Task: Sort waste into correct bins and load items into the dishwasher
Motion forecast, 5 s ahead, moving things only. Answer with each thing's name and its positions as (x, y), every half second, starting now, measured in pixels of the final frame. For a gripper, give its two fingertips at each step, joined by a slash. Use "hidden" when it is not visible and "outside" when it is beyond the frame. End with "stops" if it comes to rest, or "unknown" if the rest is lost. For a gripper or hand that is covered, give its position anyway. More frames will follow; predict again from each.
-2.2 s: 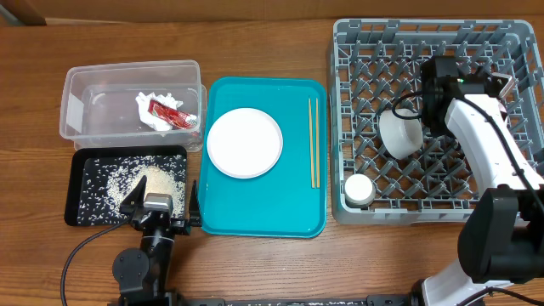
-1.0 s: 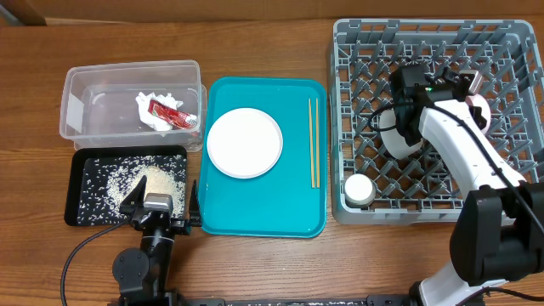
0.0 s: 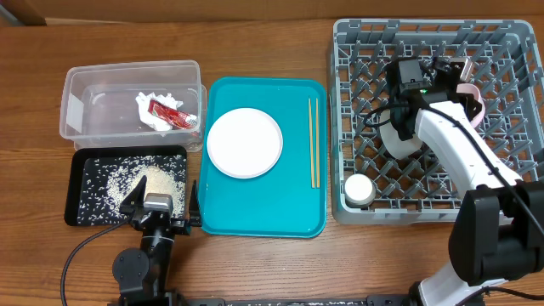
small pink bowl: (462, 107) (474, 101) hidden hidden (464, 113) (464, 114) (464, 114) (468, 114) (471, 116) (456, 120) (444, 141)
robot's right gripper: (480, 110)/(482, 110) (459, 126)/(460, 126) (417, 118)/(428, 121) (475, 105)/(498, 125) (478, 135)/(478, 135) (527, 118)/(528, 118) (509, 121)/(509, 121) (487, 120)/(487, 120) (488, 124)/(489, 124) (468, 133)/(474, 133) (435, 118)/(457, 125)

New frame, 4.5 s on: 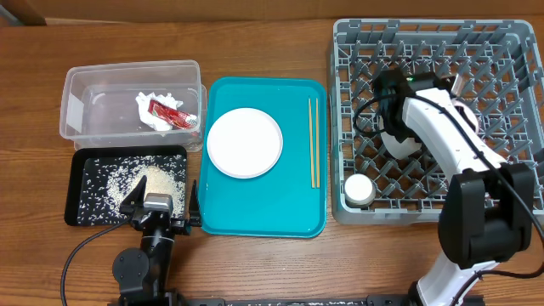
small pink bowl: (456, 120) (444, 141) (432, 160) stops
pale pink plate: (245, 143) (245, 143) (245, 143) (241, 152) (265, 119) (404, 56) (443, 69) (456, 94) stops
robot's right gripper: (468, 133)/(474, 133) (435, 118)/(457, 125) (327, 112)/(347, 115) (269, 154)/(284, 155) (288, 147)/(288, 147) (461, 69)/(461, 69) (509, 70)/(509, 70) (456, 69)/(482, 73) (304, 113)/(330, 103) (293, 149)/(313, 142) (308, 152)/(313, 150)

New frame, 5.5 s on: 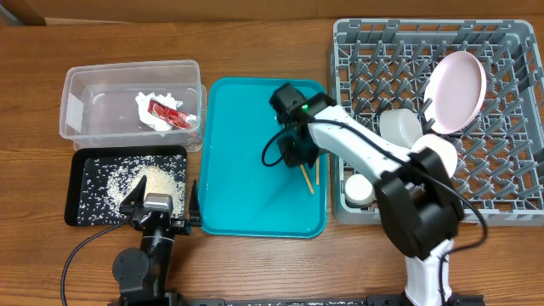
wooden chopstick: (296, 152) (354, 82) (364, 81) (345, 107) (342, 112) stops
wooden chopstick: (318, 140) (318, 140) (318, 140) (318, 140) (312, 145) (305, 151) (301, 139) (337, 109) hidden hidden hidden
robot's right gripper: (300, 155)/(300, 155) (358, 96)/(358, 96) (362, 95)/(363, 95) (317, 113)/(336, 110) (297, 131)/(313, 125) (312, 150)/(313, 149) (304, 124)/(304, 124) (344, 94)/(362, 90) (314, 115)/(365, 100) (364, 153)/(420, 137) (413, 158)/(474, 143)

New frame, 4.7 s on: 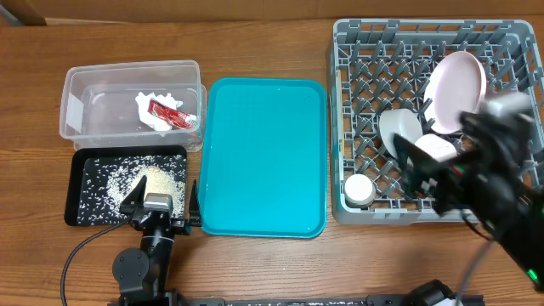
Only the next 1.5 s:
robot's right gripper: (397, 138)/(460, 116) (402, 170)/(456, 158) (388, 182)/(435, 173) (384, 176)/(429, 167)

